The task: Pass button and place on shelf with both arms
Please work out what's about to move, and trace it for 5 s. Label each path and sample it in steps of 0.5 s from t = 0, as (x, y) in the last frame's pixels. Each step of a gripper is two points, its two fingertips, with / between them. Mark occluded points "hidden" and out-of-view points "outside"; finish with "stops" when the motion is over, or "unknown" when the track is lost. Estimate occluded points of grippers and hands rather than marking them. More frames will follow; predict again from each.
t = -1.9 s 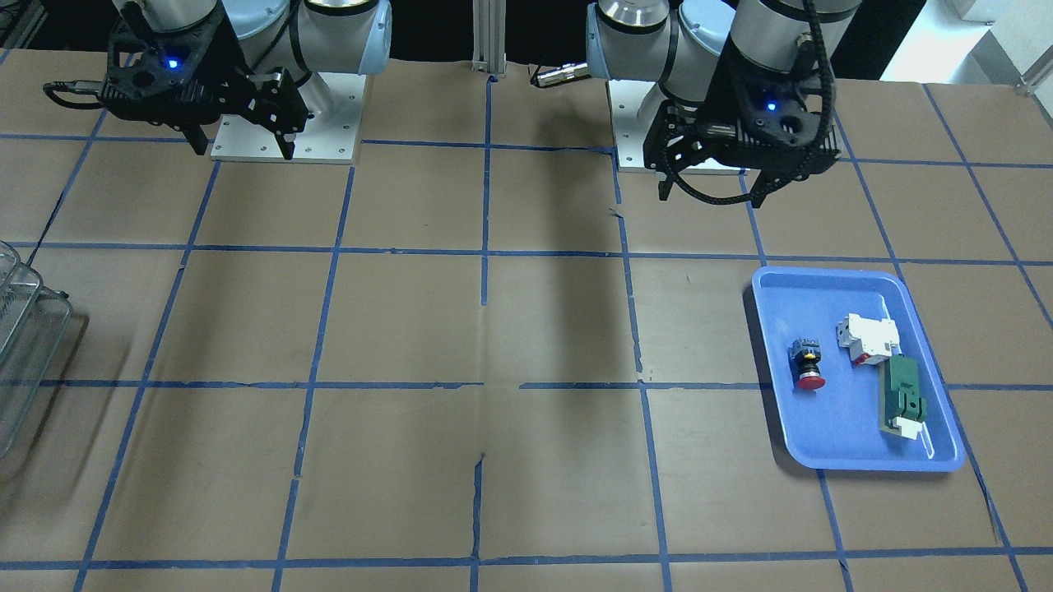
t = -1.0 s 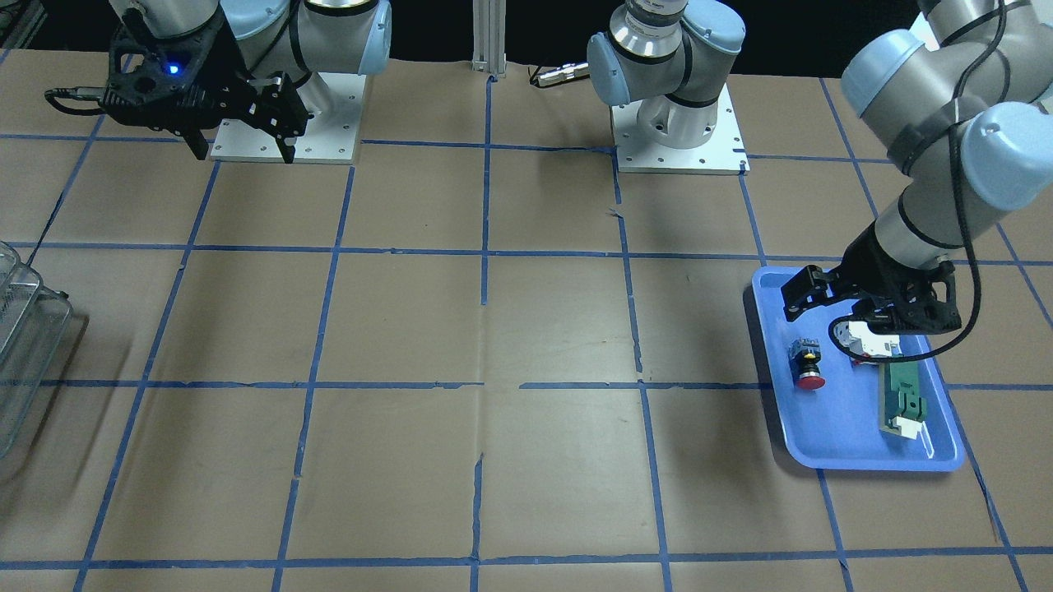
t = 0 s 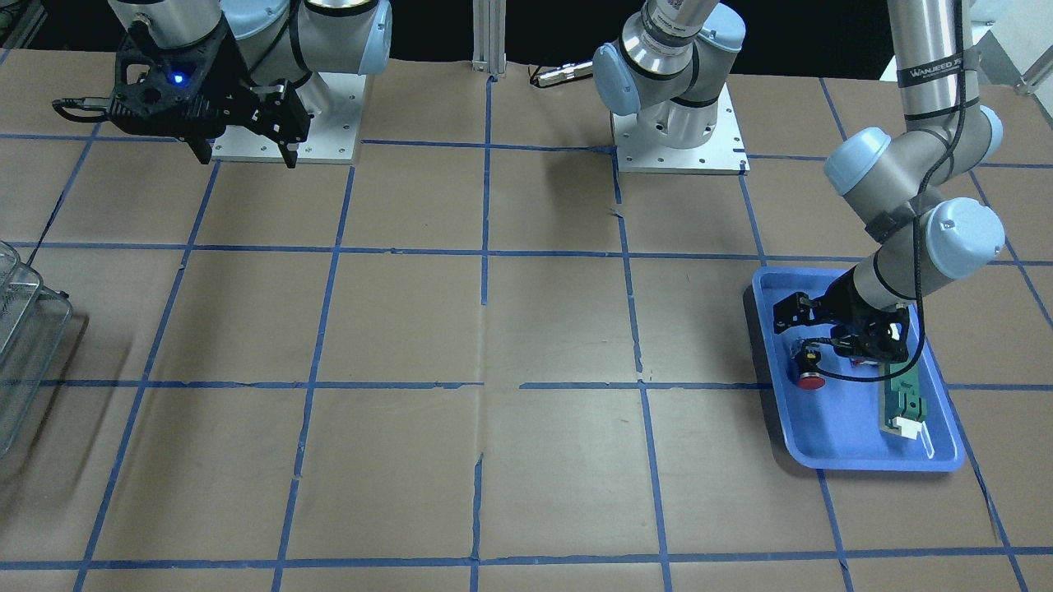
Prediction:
red push button: (808, 363) (808, 363) (793, 370) (777, 376) (627, 350) (527, 300) (436, 246) (375, 208) (363, 194) stops
robot's left gripper: (827, 336)/(776, 330) (824, 346)/(778, 340) (810, 349)/(792, 346) (789, 365)/(770, 355) (652, 362)/(641, 344) (523, 319)/(520, 299) (438, 272)/(440, 252) (395, 239)/(400, 220) (386, 229)/(392, 211) stops
robot's right gripper: (290, 163)/(211, 159) (292, 168)/(214, 164) (289, 170)/(212, 165) (283, 178)/(201, 183) (285, 178)/(202, 194) (272, 175)/(196, 215) (296, 162)/(236, 219) (322, 153)/(276, 218) (331, 159)/(292, 226) (341, 158)/(303, 226) (354, 161)/(318, 229)

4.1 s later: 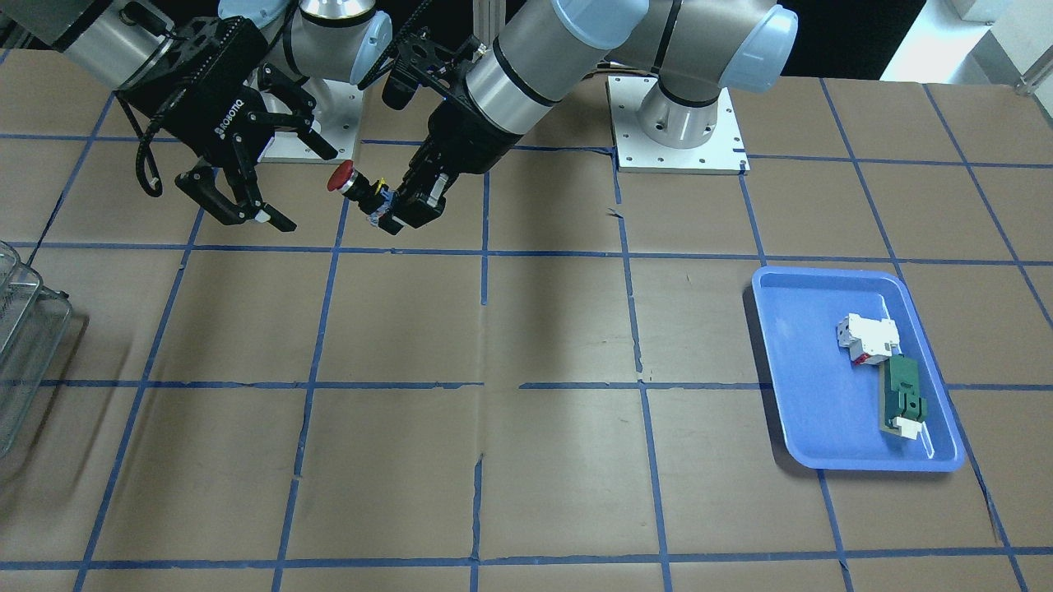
robot's left gripper: (386, 229)/(391, 211) (384, 227)/(390, 209) (384, 227)/(390, 210) (384, 226)/(390, 208) (386, 226)/(392, 208) (386, 224)/(391, 207) (386, 224)/(391, 206) (388, 225)/(395, 199) (410, 233)/(418, 182) (530, 254)/(518, 198) (634, 261)/(603, 204)
robot's right gripper: (333, 160)/(294, 227) (345, 158)/(307, 226) (358, 160)/(322, 228) (374, 153)/(343, 222) (377, 154)/(348, 219) (378, 159)/(354, 214) (376, 175)/(364, 202) (375, 175)/(363, 202) (349, 187)/(336, 213) (212, 216)/(189, 238) (7, 219)/outside

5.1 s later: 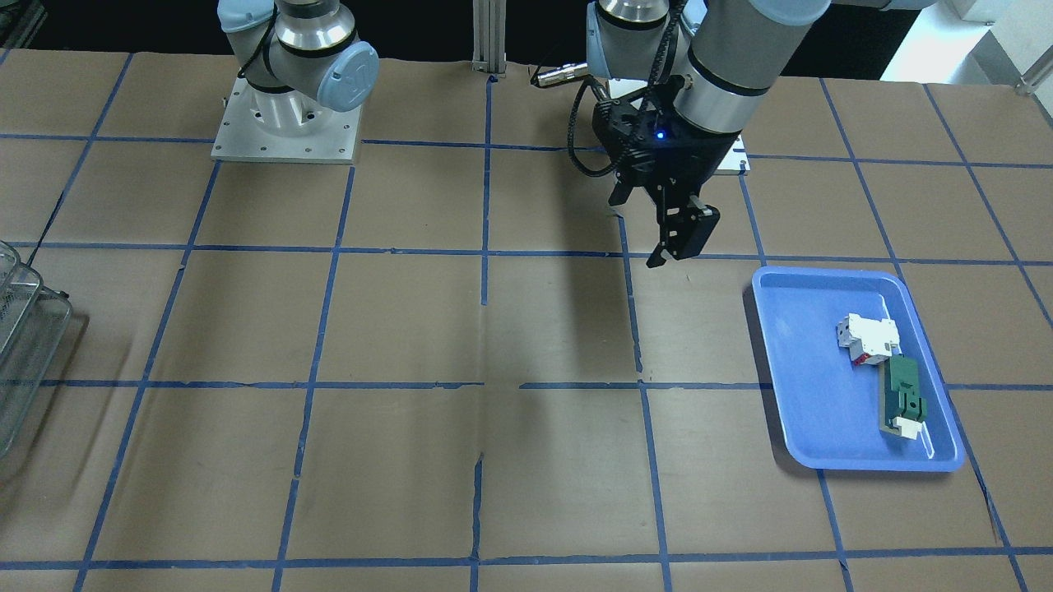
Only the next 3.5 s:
robot's left gripper: (651, 263)/(616, 207) (710, 255)/(653, 209) (754, 236)/(674, 215) (762, 225)/(680, 223) (745, 205)/(668, 206) (744, 193)/(667, 194) stops
robot's right gripper: outside outside outside outside outside outside (85, 184)/outside (297, 161)/(218, 153)

